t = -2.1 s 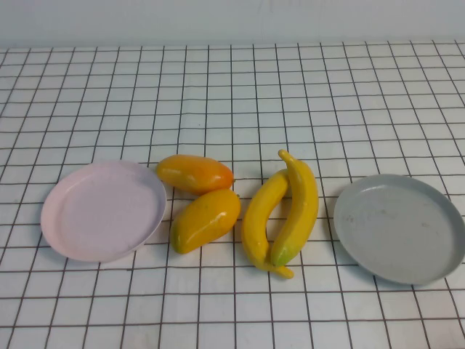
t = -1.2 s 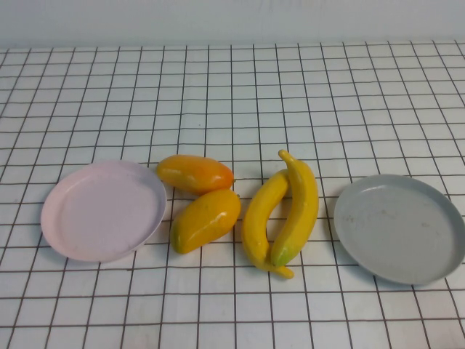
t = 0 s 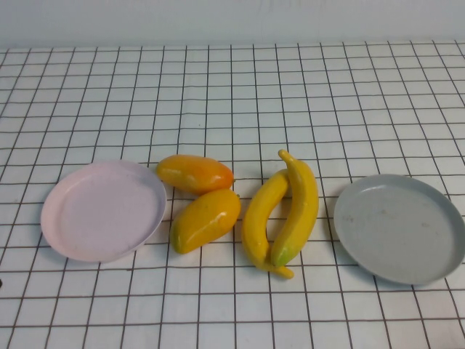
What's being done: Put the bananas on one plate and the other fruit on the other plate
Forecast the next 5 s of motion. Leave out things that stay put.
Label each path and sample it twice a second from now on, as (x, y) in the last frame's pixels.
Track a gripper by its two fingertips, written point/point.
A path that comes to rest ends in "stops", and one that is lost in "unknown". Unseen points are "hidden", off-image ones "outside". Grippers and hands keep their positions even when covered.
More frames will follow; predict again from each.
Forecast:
yellow mango: (206, 220) (206, 220) (206, 220) (206, 220) (198, 200) (136, 173) (65, 182) (73, 194) (69, 212) (65, 212) (64, 213)
robot's left gripper: outside (12, 250)/(15, 251) (136, 196)/(176, 225) (184, 200)/(215, 229) (191, 212)/(215, 236) (111, 152)/(145, 171) (48, 183)/(86, 189) (51, 191)/(94, 202) (119, 147)/(132, 189) (200, 153)/(198, 197) (205, 163)/(205, 204)

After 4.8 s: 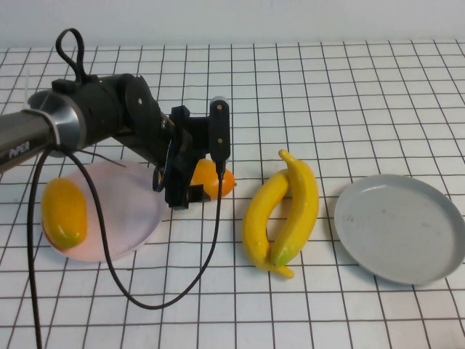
orange mango: (196, 178) (199, 165) (202, 151) (203, 150) (202, 150) (199, 151) (194, 126) (139, 146) (117, 174) (107, 202) (105, 208)
robot's left gripper: (204, 156)/(204, 198) (207, 159)/(208, 199) (211, 122)/(216, 148) (208, 134)/(214, 172) (213, 127)/(219, 165) (205, 136)/(213, 172) (202, 124)/(214, 151) (128, 139)/(163, 148) (106, 179)/(142, 186) (89, 169)/(135, 180) (123, 137)/(125, 137)

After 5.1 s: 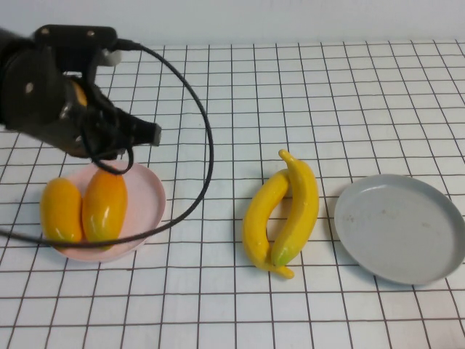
robot's left gripper: (117, 145)/(117, 146) (59, 183)/(59, 183) outside outside outside stops

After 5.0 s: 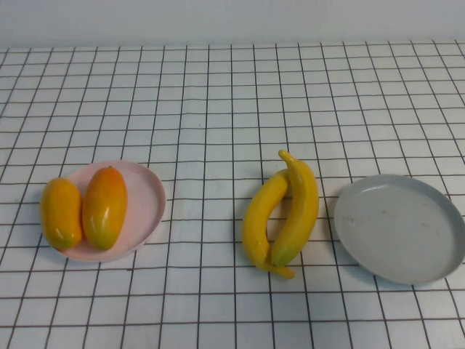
green-tipped banana: (299, 209) (299, 209) (299, 209) (300, 210) (308, 185) (327, 155) (373, 183) (419, 211) (415, 224) (398, 228) (398, 228)
robot's right gripper: outside (417, 206)/(418, 205) (301, 202)/(333, 201) (291, 213)/(322, 209) (292, 216)/(315, 213) (324, 157)/(349, 147) (427, 219)/(453, 211) (419, 209)/(446, 200) (390, 197)/(419, 191) (267, 239)/(293, 227) (246, 249)/(272, 238)

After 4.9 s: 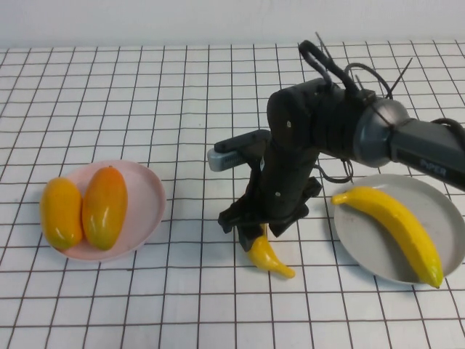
curved yellow banana: (262, 222) (277, 195) (390, 190) (444, 201) (440, 208) (436, 208) stops
robot's right gripper: (245, 242)/(271, 232) (255, 244)/(274, 235) (409, 231)/(433, 224) (431, 229)/(454, 222) (432, 239)/(463, 230) (451, 109)/(452, 109) outside outside outside outside outside

